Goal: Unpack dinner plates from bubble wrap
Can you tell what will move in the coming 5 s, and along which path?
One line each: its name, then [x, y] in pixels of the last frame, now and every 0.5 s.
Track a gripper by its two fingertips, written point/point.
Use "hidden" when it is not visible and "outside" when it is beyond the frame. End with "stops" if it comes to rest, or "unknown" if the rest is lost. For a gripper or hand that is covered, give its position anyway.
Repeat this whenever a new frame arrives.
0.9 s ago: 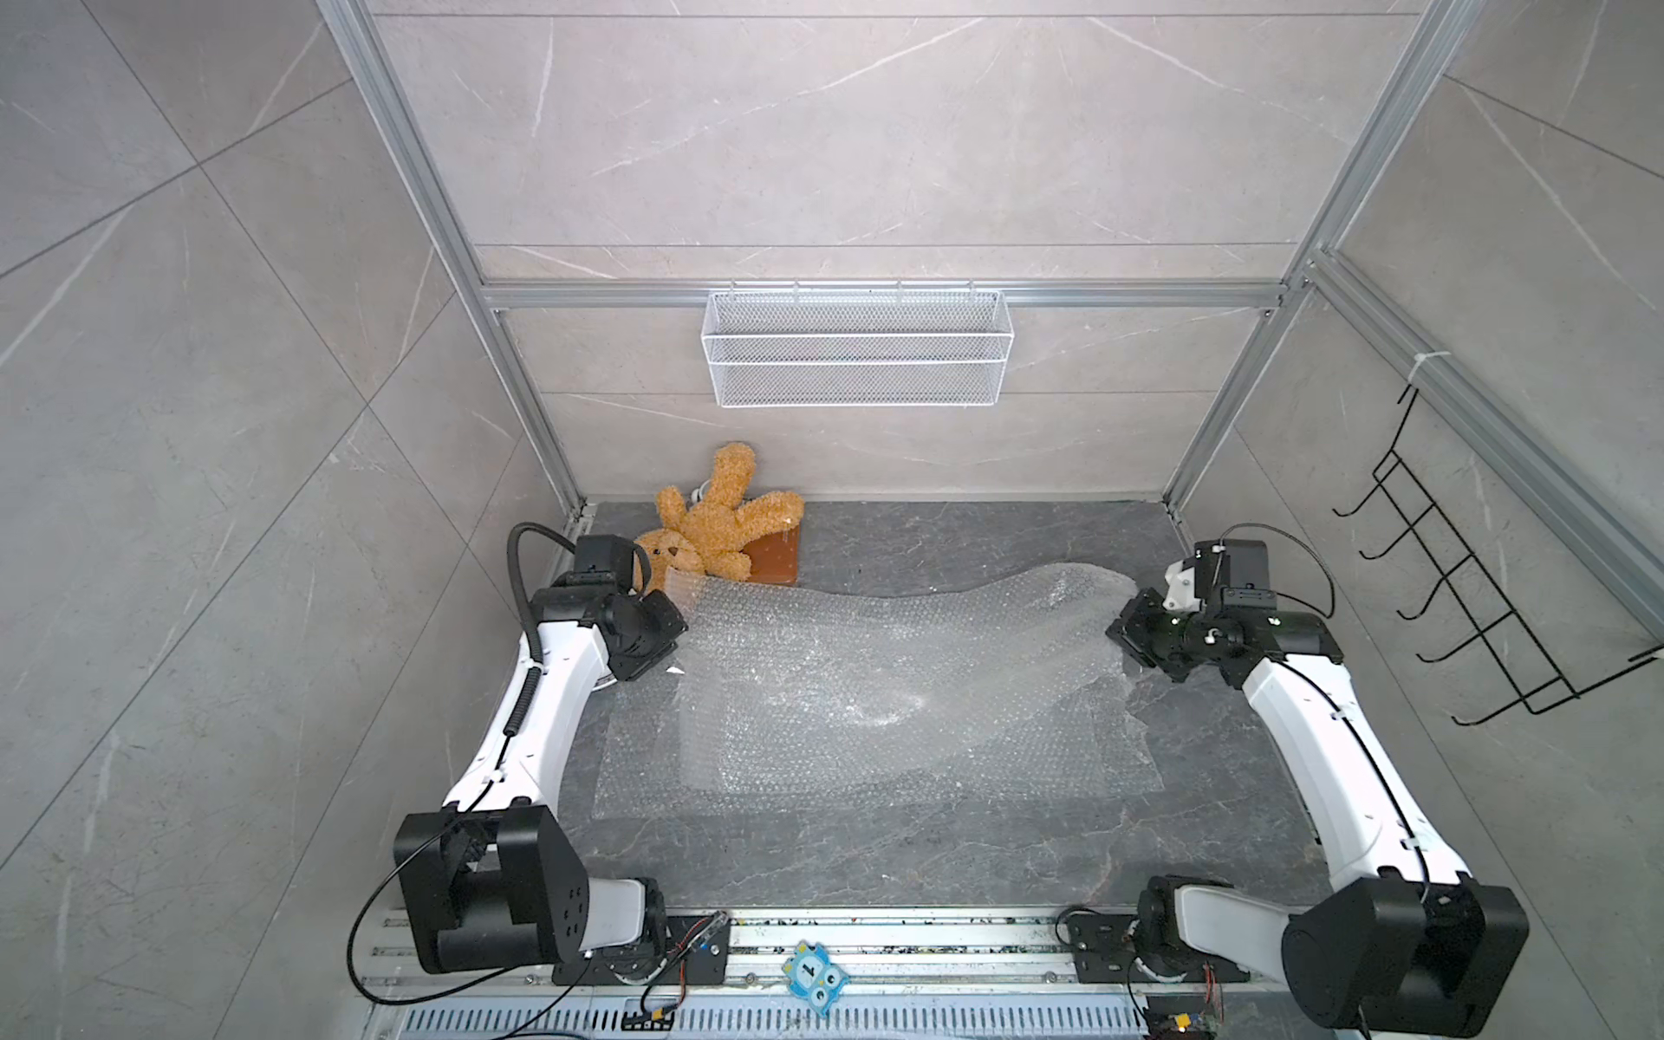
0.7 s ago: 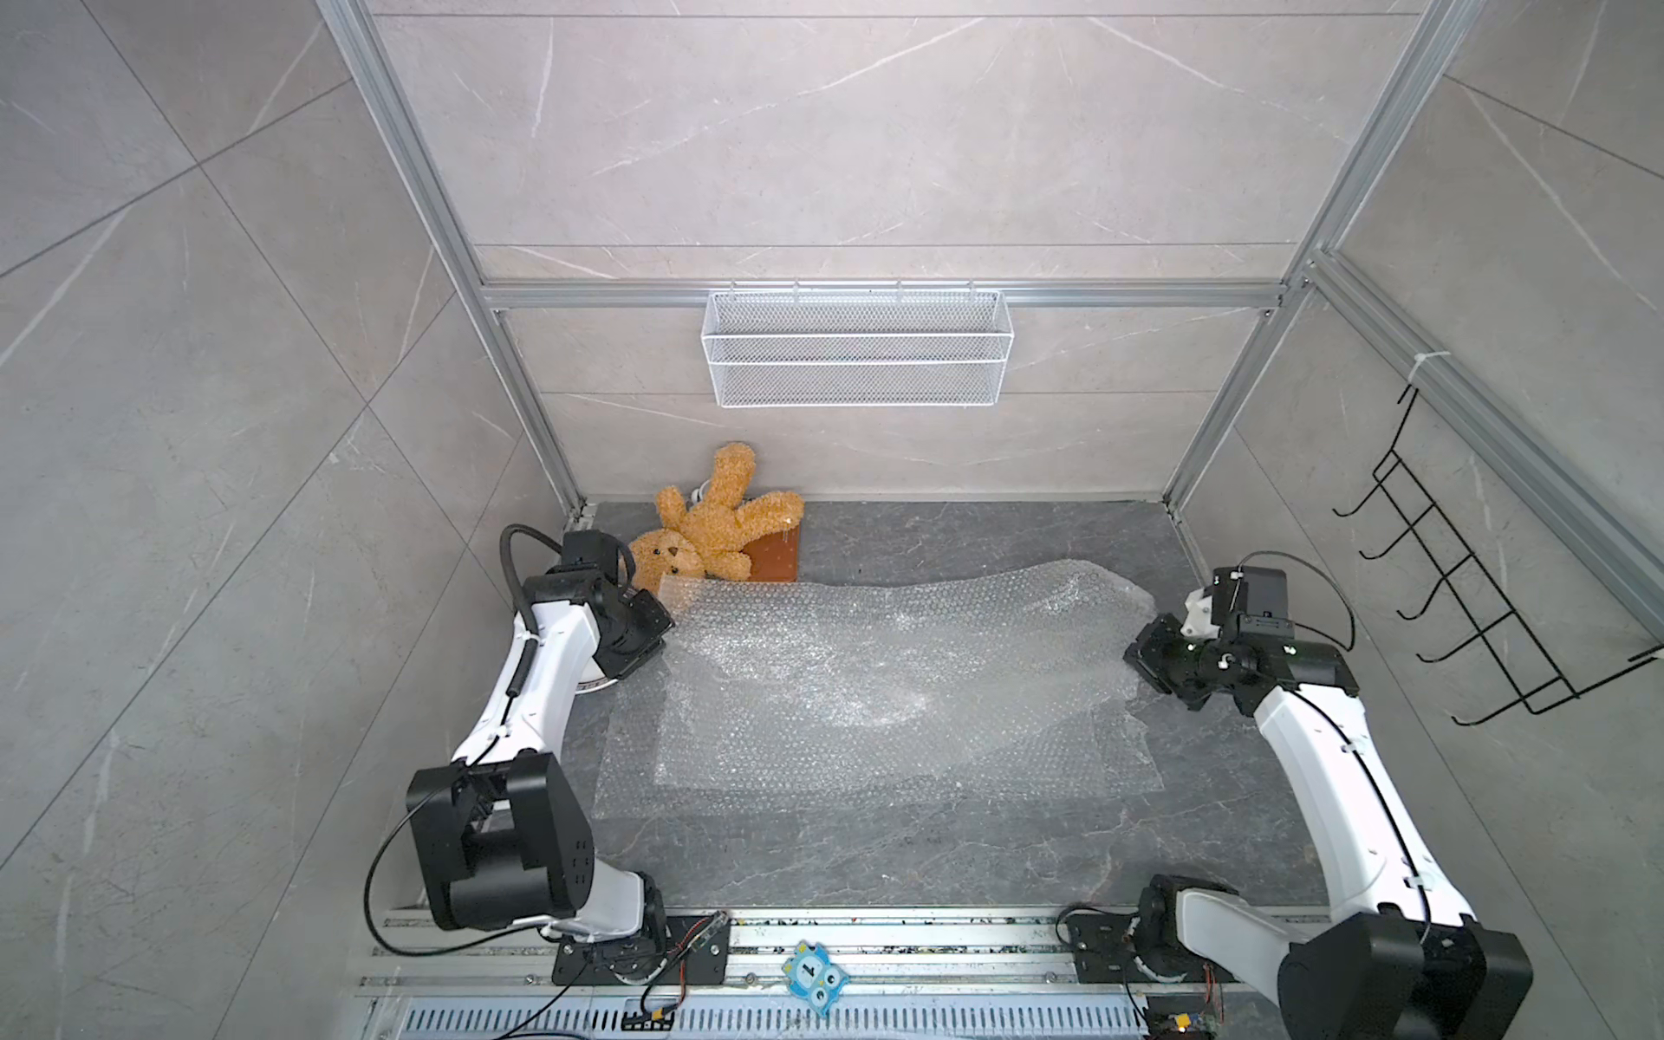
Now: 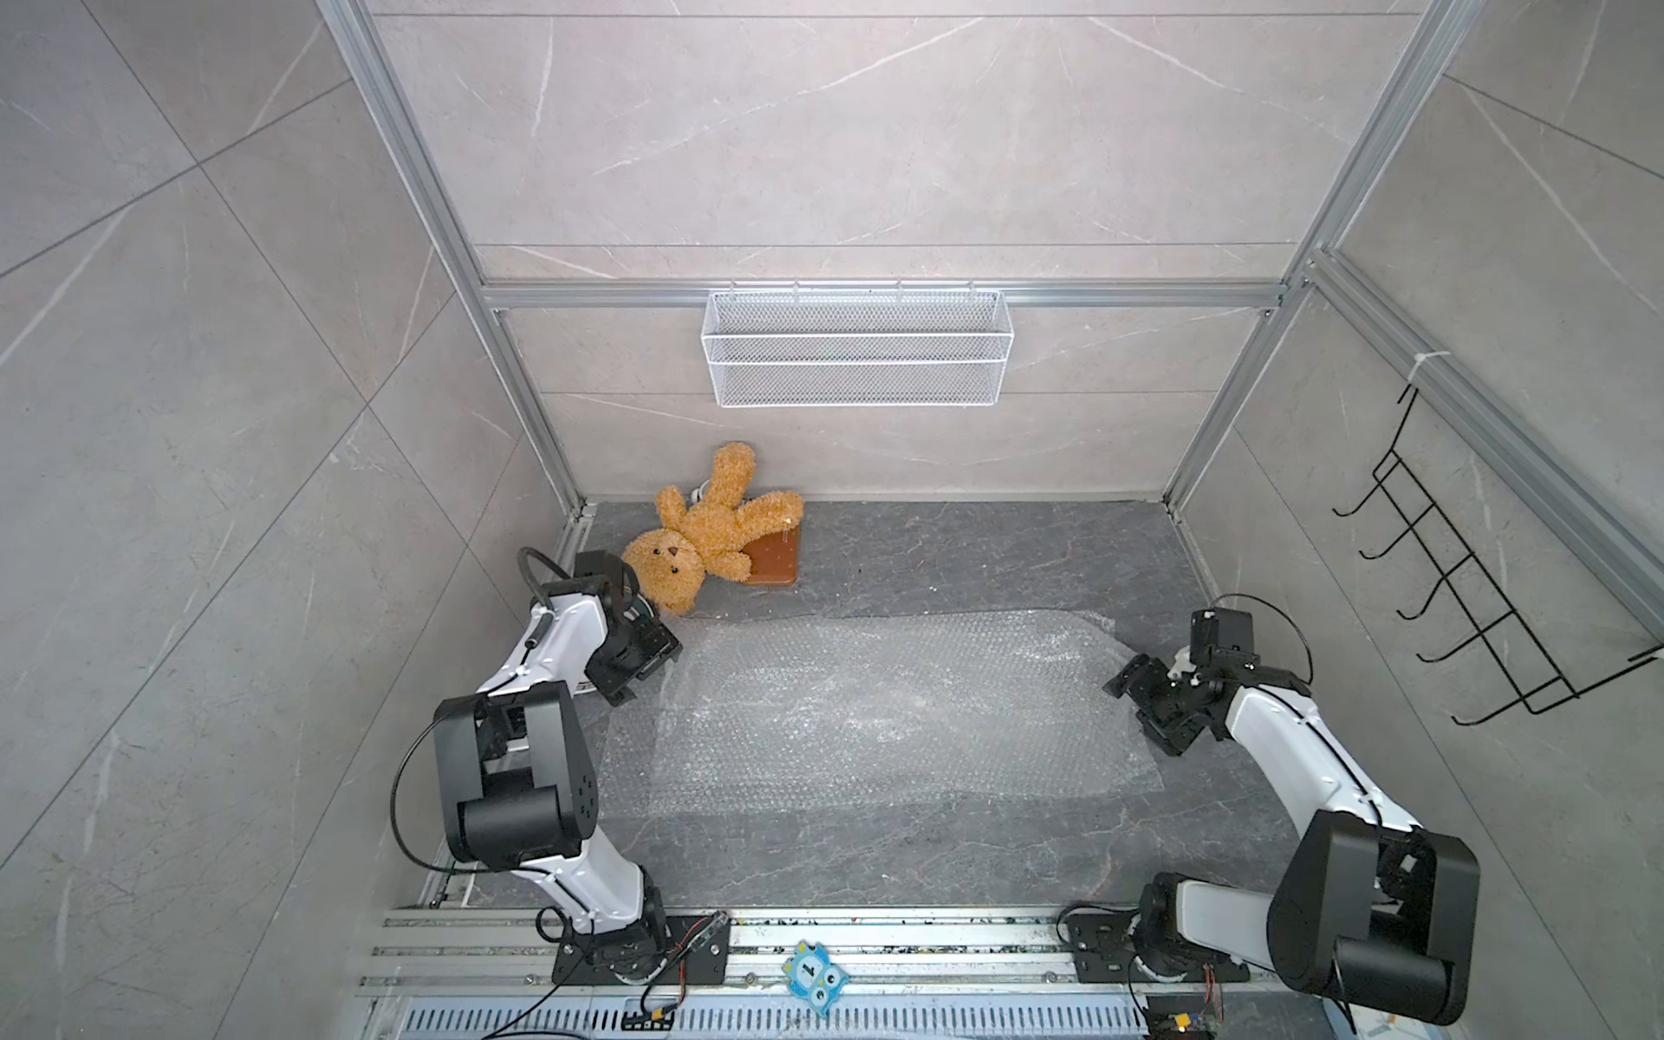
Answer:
clear bubble wrap sheet: [902, 707] [902, 707] [902, 707] [921, 705] [936, 707] stops
left gripper: [679, 645]/[627, 702] [725, 611]/[650, 679] [777, 668]/[712, 733] [805, 668]/[740, 729] [823, 663]/[757, 725] [794, 648]/[748, 708] [717, 630]/[727, 677] [697, 640]/[712, 676] [662, 661]/[691, 672] [653, 658]/[686, 662] [650, 647]/[686, 650]
right gripper: [1105, 686]/[1165, 751] [1069, 634]/[1149, 715] [1027, 684]/[1095, 749] [1077, 680]/[1135, 758] [1115, 666]/[1170, 753] [1115, 623]/[1159, 706] [1087, 574]/[1099, 631] [1087, 637]/[1079, 692] [1098, 635]/[1085, 689] [1089, 639]/[1076, 694] [1076, 645]/[1063, 699]

